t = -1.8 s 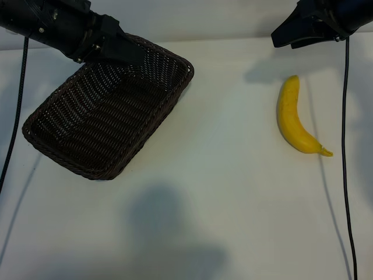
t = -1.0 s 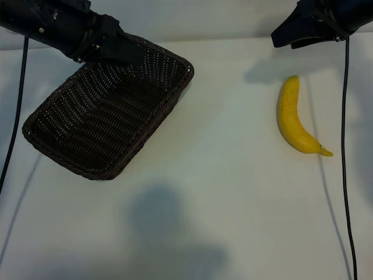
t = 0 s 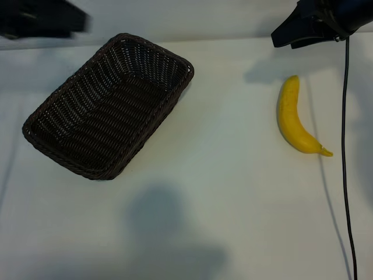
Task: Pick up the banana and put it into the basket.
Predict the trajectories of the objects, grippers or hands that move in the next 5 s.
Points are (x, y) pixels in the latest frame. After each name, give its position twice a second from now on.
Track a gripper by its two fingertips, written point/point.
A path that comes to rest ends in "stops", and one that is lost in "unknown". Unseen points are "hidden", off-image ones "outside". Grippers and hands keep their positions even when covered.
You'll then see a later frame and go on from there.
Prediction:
dark brown wicker basket: (108, 107) (108, 107) (108, 107) (108, 107) (111, 105) (116, 102) (116, 102) (117, 102) (119, 102) (127, 90) (133, 83)
robot's left gripper: (75, 30)/(89, 23) outside outside outside (14, 156)/(22, 136) (46, 147)/(60, 129) (39, 157)/(54, 139) (46, 156)/(59, 138) (59, 158)/(68, 145) (70, 139)/(75, 132) (39, 120)/(47, 115)

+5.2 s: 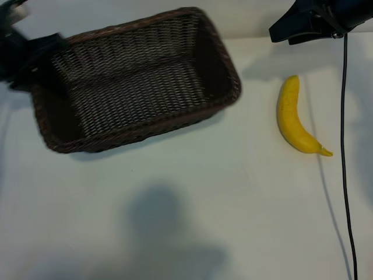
dark brown wicker basket: (136, 81) (179, 96) (183, 102) (188, 108) (191, 113) stops
robot's left gripper: (54, 97)/(63, 93) (108, 95)/(116, 94) (121, 105)/(129, 103) (125, 106)/(133, 104) (126, 109)/(134, 107) (123, 107)/(143, 103) (101, 65)/(124, 61) (90, 97)/(109, 90) (98, 112)/(114, 104) (94, 101)/(110, 93) (95, 88)/(110, 80)
robot's right gripper: (273, 36)/(289, 39) (273, 37)/(288, 40) (273, 37)/(288, 39) (273, 37)/(288, 40) (273, 37)/(288, 40) (273, 37)/(288, 40) (273, 37)/(288, 40) (272, 36)/(287, 39) (278, 36)/(293, 38) (307, 78)/(325, 76) (301, 109)/(318, 106)

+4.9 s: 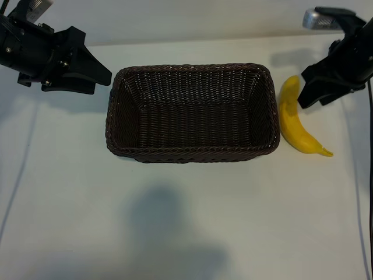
yellow banana: (296, 120) (296, 120) (296, 120) (299, 120) (307, 120) (314, 120) (295, 111) (261, 98) (227, 84) (194, 91) (210, 94)
robot's left gripper: (94, 89)/(110, 80) (95, 88)/(110, 79) (95, 87)/(111, 78) (95, 86)/(111, 77) (97, 85)/(112, 76) (97, 85)/(112, 76) (97, 84)/(112, 75) (94, 66)/(109, 57) (91, 69)/(106, 60) stops
robot's right gripper: (303, 104)/(321, 102) (290, 116)/(307, 113) (287, 129)/(304, 123) (286, 134)/(304, 128) (285, 135)/(303, 130) (290, 139)/(305, 135) (328, 91)/(345, 90) (261, 83)/(277, 79) (219, 103)/(234, 97) (185, 113)/(199, 106) (205, 117)/(219, 108)

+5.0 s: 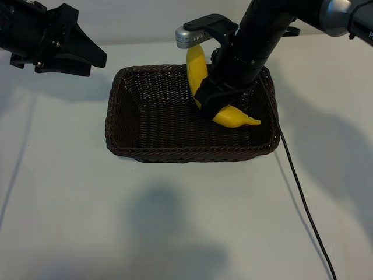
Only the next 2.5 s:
yellow banana: (210, 94) (192, 112) (190, 111) (193, 110) stops
robot's left gripper: (90, 70)/(105, 61) (90, 70)/(105, 61) (90, 70)/(105, 61) (94, 73)/(109, 65) (111, 80)/(126, 71) (113, 79)/(127, 70)
robot's right gripper: (205, 117)/(219, 108) (204, 111)/(226, 98) (232, 46)/(254, 37) (254, 53)/(275, 51) (259, 51)/(279, 50) (258, 50)/(278, 50)

